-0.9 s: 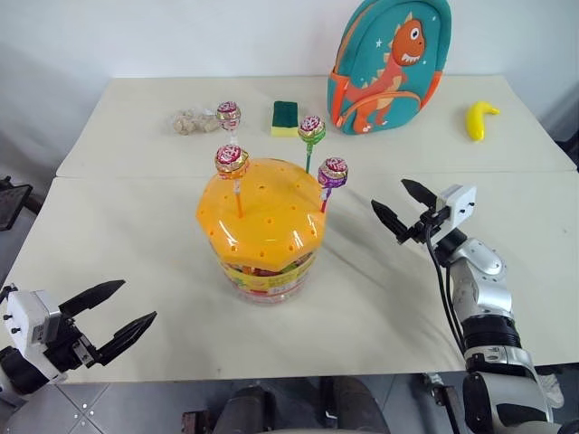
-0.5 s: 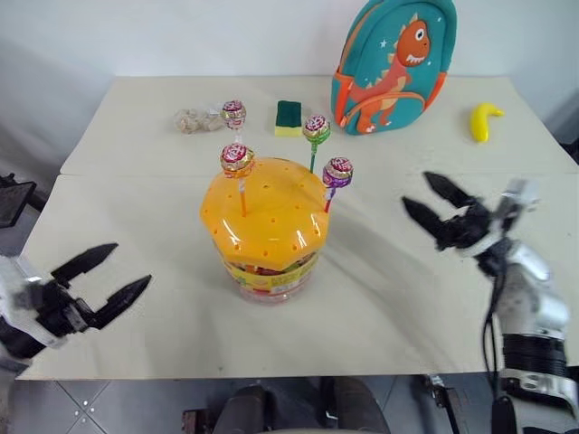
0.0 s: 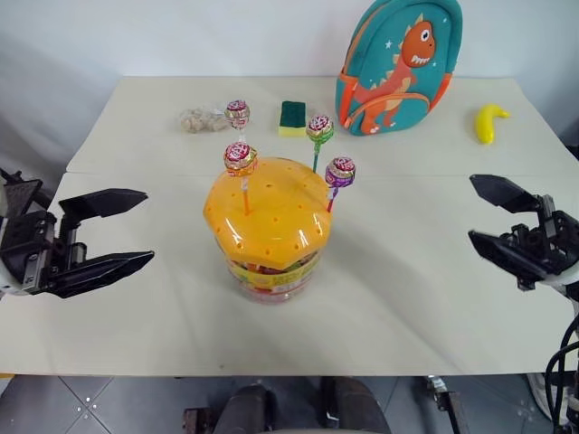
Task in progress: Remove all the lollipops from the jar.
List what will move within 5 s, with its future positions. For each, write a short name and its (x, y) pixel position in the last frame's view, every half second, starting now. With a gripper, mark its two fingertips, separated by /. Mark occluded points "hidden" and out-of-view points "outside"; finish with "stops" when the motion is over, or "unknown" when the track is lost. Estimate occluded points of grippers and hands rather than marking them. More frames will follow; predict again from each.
orange lollipop: (242, 172) (248, 170) (250, 173) (106, 87) (51, 230) (60, 317) (82, 316) hidden hidden hidden (85, 314)
pink lollipop with white stick: (239, 124) (245, 122) (250, 121) (241, 123) (246, 124) (244, 125) (251, 124) (247, 125) (256, 123) (137, 50) (124, 268)
purple lollipop: (338, 180) (344, 178) (348, 177) (339, 177) (346, 178) (344, 180) (350, 179) (346, 178) (353, 177) (338, 175) (352, 177)
green lollipop: (319, 138) (325, 138) (330, 137) (318, 137) (324, 138) (323, 139) (329, 139) (326, 137) (331, 137) (317, 135) (336, 137)
left gripper: (148, 195)/(155, 254) (229, 176)/(225, 242) (276, 184)/(274, 209) (151, 95)/(156, 102) (81, 232)/(84, 236) (52, 295)/(66, 304) (101, 191)/(115, 227) (236, 131)/(242, 167) (268, 130)/(270, 144) (157, 58)/(160, 62) (131, 270)/(133, 273)
right gripper: (470, 177)/(469, 232) (457, 207)/(463, 275) (452, 208)/(455, 277) (460, 171)/(463, 244) (438, 220)/(452, 300) (427, 256)/(446, 338) (485, 191)/(484, 267) (493, 162)/(496, 248) (482, 165)/(483, 247) (470, 159)/(474, 241) (405, 223)/(422, 299)

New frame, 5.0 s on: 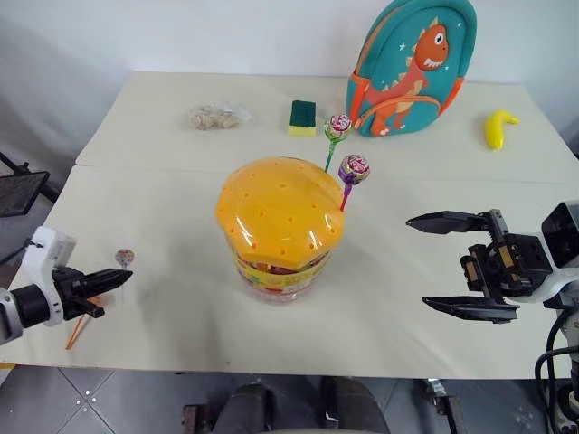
orange lollipop: (85, 314) (85, 314) (82, 316) (78, 319) (78, 320) (79, 320) (78, 320) (77, 320) (76, 322) (78, 322) (73, 325)
pink lollipop with white stick: (124, 268) (141, 281) (138, 283) (134, 286) (134, 286) (134, 286) (133, 286) (132, 287) (130, 288) (132, 288) (128, 291)
purple lollipop: (352, 177) (352, 177) (350, 179) (348, 180) (422, 156) (475, 213) (475, 263) (474, 263) (472, 262) (476, 265) (468, 259)
green lollipop: (336, 137) (336, 137) (331, 137) (327, 137) (332, 139) (331, 140) (327, 141) (327, 142) (325, 143) (442, 84) (484, 250)
left gripper: (131, 270)/(133, 273) (127, 262)/(151, 270) (141, 236)/(158, 262) (155, 209)/(165, 255) (174, 203)/(179, 262) (183, 227)/(181, 292) (167, 229)/(166, 290) (131, 193)/(139, 246) (133, 195)/(142, 249) (172, 216)/(171, 283) (179, 250)/(172, 313)
right gripper: (405, 223)/(422, 299) (398, 220)/(401, 278) (367, 207)/(368, 247) (336, 193)/(335, 217) (403, 165)/(401, 173) (467, 218)/(465, 222) (446, 225)/(439, 240) (371, 123)/(357, 163) (311, 156)/(308, 169) (424, 100)/(421, 105) (484, 256)/(481, 259)

